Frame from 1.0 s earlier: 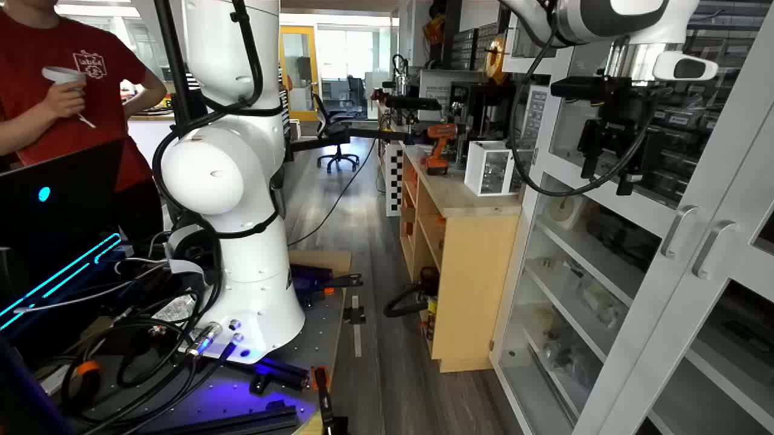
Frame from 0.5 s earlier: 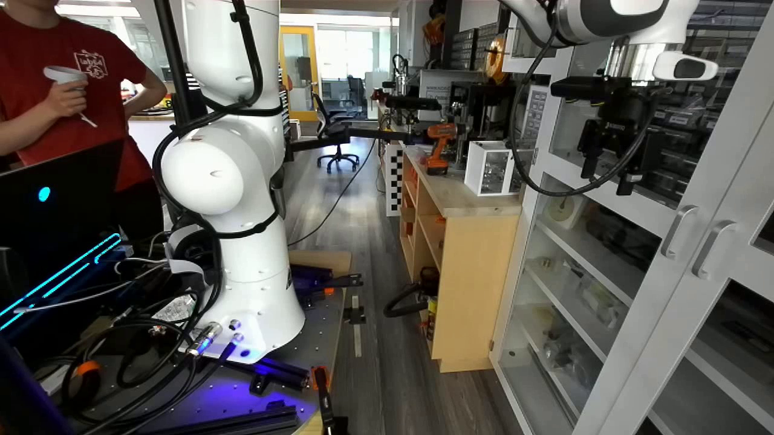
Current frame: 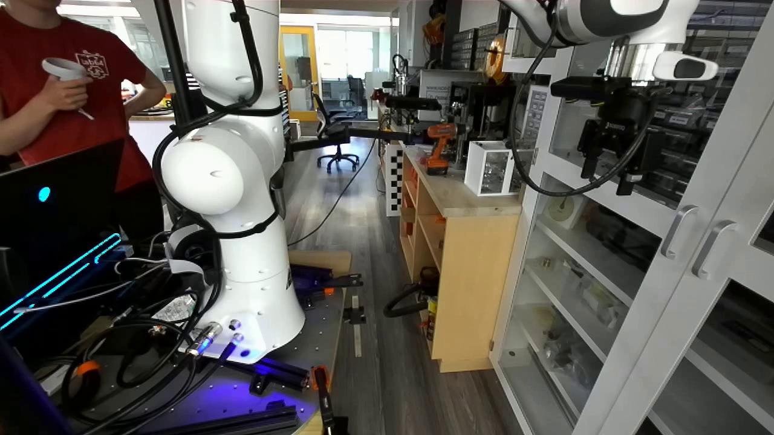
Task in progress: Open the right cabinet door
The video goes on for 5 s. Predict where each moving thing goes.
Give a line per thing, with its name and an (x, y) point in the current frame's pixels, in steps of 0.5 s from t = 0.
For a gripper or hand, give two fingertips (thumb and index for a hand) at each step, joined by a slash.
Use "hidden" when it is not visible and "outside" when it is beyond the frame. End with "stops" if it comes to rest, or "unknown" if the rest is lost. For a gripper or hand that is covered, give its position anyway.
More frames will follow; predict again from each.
hand (holding controller) on the left: (88, 79)/(87, 89) (94, 82)/(94, 93) (81, 81)/(83, 94) (60, 79)/(65, 93) (61, 89)/(65, 102) (78, 67)/(81, 79) (85, 69)/(89, 82) (89, 79)/(94, 92) (96, 85)/(102, 98) stops
gripper: (624, 195)/(590, 179) (624, 195)/(590, 179) (643, 199)/(606, 183) (685, 200)/(641, 184) (699, 212)/(653, 194) (692, 224)/(647, 206) (690, 228)/(644, 209) (702, 230)/(654, 212) (717, 248)/(666, 228) (728, 253)/(676, 232) (727, 250)/(688, 234)

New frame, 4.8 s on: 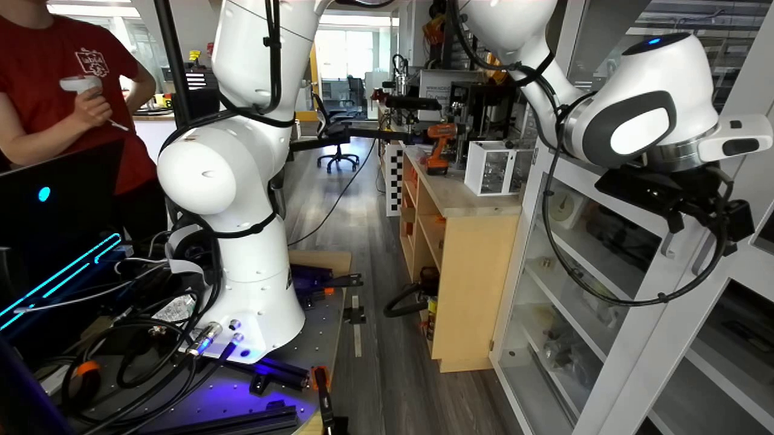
white-framed glass cabinet door: (718, 314) (718, 314) (718, 314) (717, 312) (712, 306) (706, 297) (700, 286) (695, 279) (693, 275) stops
hand (holding controller) on the left: (98, 87)/(105, 99) (96, 88)/(103, 100) (82, 78)/(89, 90) (62, 70)/(68, 81) (26, 68)/(32, 79) outside outside outside outside (16, 37)/(26, 50) (26, 33)/(36, 47)
gripper: (728, 251)/(680, 231) (727, 245)/(702, 235) (718, 240)/(709, 237) (717, 240)/(708, 237) (705, 242)/(696, 238) (689, 245)/(680, 241) (668, 250)/(658, 246) (655, 261)/(631, 250) (734, 271)/(654, 247) (666, 244)/(603, 222) (619, 220)/(581, 199)

